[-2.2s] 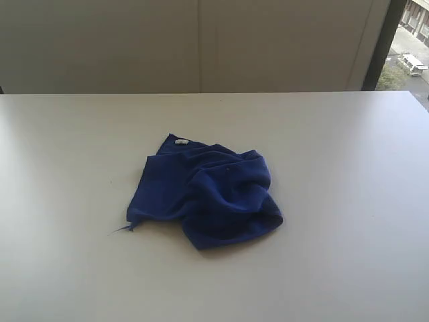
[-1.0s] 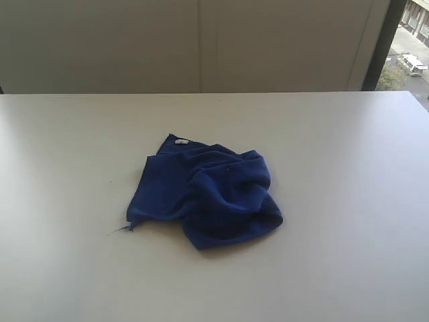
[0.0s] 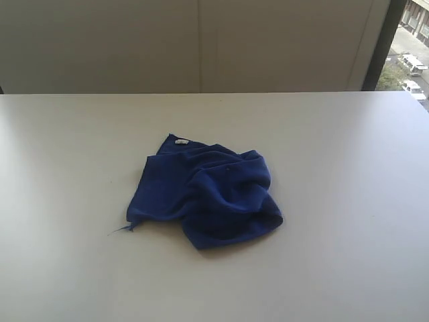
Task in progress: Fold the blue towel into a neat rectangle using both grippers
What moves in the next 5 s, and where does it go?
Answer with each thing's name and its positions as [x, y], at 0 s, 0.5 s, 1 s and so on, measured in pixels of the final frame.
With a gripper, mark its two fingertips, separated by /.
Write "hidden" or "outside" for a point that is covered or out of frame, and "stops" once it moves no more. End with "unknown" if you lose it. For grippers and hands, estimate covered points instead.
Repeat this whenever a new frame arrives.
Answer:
robot's left gripper: outside outside outside [69, 210]/[70, 212] [136, 208]/[137, 210] [138, 185]/[139, 188] [148, 210]/[148, 235] [144, 209]/[140, 237] [146, 194]/[143, 222] [152, 180]/[151, 209] [138, 196]/[135, 225]

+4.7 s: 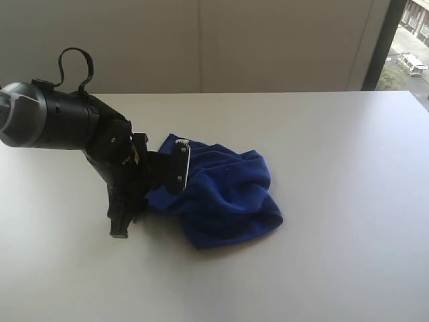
blue towel: [206, 192] [206, 192] [192, 188] [156, 180] [141, 186] [138, 189] [138, 189] [138, 190] [139, 191] [139, 190] [143, 187]
robot's left gripper: [147, 187]/[144, 215] [140, 202]/[137, 230] [120, 188]/[120, 191] [57, 112]/[59, 116] [29, 118]/[31, 123] [30, 121]/[32, 126] [30, 121]/[32, 126] [31, 121]/[33, 126] [33, 123]/[35, 128] [34, 123]/[36, 128] [36, 120]/[38, 125]
robot's right gripper: outside outside outside outside outside outside outside outside [407, 240]/[407, 240] [311, 195]/[323, 190] [237, 233]/[248, 204]

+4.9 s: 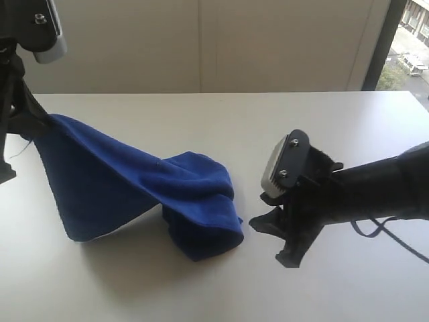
blue towel: [141, 189] [152, 177] [164, 164] [177, 160] [193, 168] [191, 169] [166, 193] [172, 204] [209, 203] [223, 222] [207, 236]
robot's left gripper: [36, 121]/[38, 125] [36, 120]/[38, 125] [38, 119]/[40, 123] [40, 84]/[43, 89] [16, 100]/[19, 104] [8, 103]/[11, 108] outside/[0, 108] outside/[1, 108] [24, 160]/[27, 164] [30, 175]/[34, 179] [52, 150]/[55, 153]
robot's right gripper: [249, 230]/[260, 203] [224, 243]/[234, 213] [270, 180]/[271, 179] [370, 33]/[372, 32] [375, 75]/[376, 74] [348, 70]/[350, 69] [245, 118]/[246, 117] [316, 166]/[317, 165] [410, 132]/[411, 131] [374, 136]/[375, 135] [284, 154]/[285, 153]

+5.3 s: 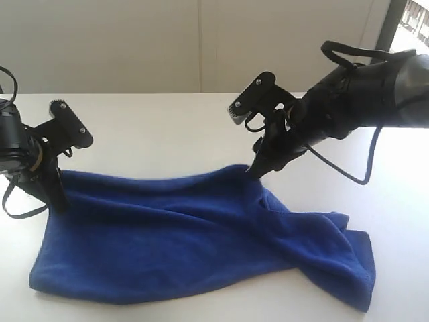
blue towel: [191, 239] [191, 240] [191, 241] [191, 241] [193, 240] [195, 240] [206, 216] [186, 221] [180, 236] [177, 243] [177, 243]
robot's left gripper: [39, 167]/[51, 179] outside/[35, 141] [99, 233]/[100, 234] [99, 247]/[101, 248] [99, 254]/[100, 255] [98, 259]/[100, 260] [85, 266]/[87, 267] [55, 288]/[57, 290] [45, 306]/[47, 307] stops
robot's right gripper: [259, 159]/[277, 140] [333, 151]/[364, 125] [356, 229]/[380, 210] [356, 238]/[376, 223] [355, 246]/[371, 234] [375, 225]/[375, 224] [428, 123]/[428, 122] outside [428, 187]/outside [374, 123]/[410, 107] [345, 217]/[366, 204]

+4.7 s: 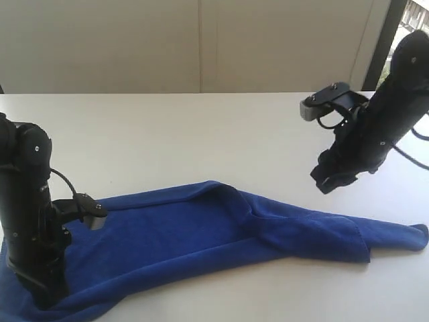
blue towel: [177, 243] [177, 243] [177, 243] [184, 237] [203, 226] [206, 223] [204, 223] [207, 221] [210, 219] [202, 213] [196, 207]
robot's left gripper: [48, 305]/[49, 307] [48, 305]/[50, 307] [51, 304]/[52, 306] [53, 304]/[55, 305] [54, 303]/[55, 305] [55, 303]/[56, 305] [56, 301]/[59, 303] [80, 194]/[93, 202] [42, 207]/[44, 208] [40, 193]/[42, 194] [32, 166]/[38, 169]
robot's right gripper: [320, 192]/[339, 179] [333, 223]/[355, 213] [328, 234]/[350, 225] [334, 223]/[335, 222] [363, 140]/[365, 139] [348, 123]/[349, 122] [328, 140]/[353, 122] [358, 75]/[396, 59] [347, 131]/[383, 119] [343, 140]/[378, 128] [345, 143]/[380, 131]

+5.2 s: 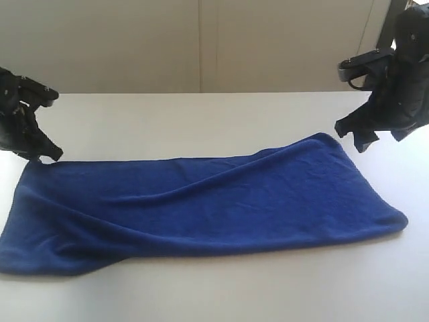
blue towel: [195, 206] [195, 206] [195, 206] [195, 206] [195, 206] [197, 205] [211, 200] [230, 191] stops
robot's left gripper: [18, 149]/[40, 157] outside/[29, 192] outside/[17, 265] outside/[28, 251] outside/[19, 254] outside/[24, 258] [30, 212]/[34, 210] [15, 181]/[42, 166] [21, 198]/[56, 178] [42, 202]/[76, 186] [41, 184]/[75, 170]
robot's right gripper: [360, 149]/[396, 138] [348, 176]/[380, 170] [327, 161]/[358, 158] [325, 159]/[355, 157] [323, 159]/[354, 158] [323, 156]/[353, 154] [323, 156]/[353, 154] [322, 160]/[352, 157] [321, 162]/[351, 160] [321, 163]/[351, 161] [321, 167]/[351, 165]

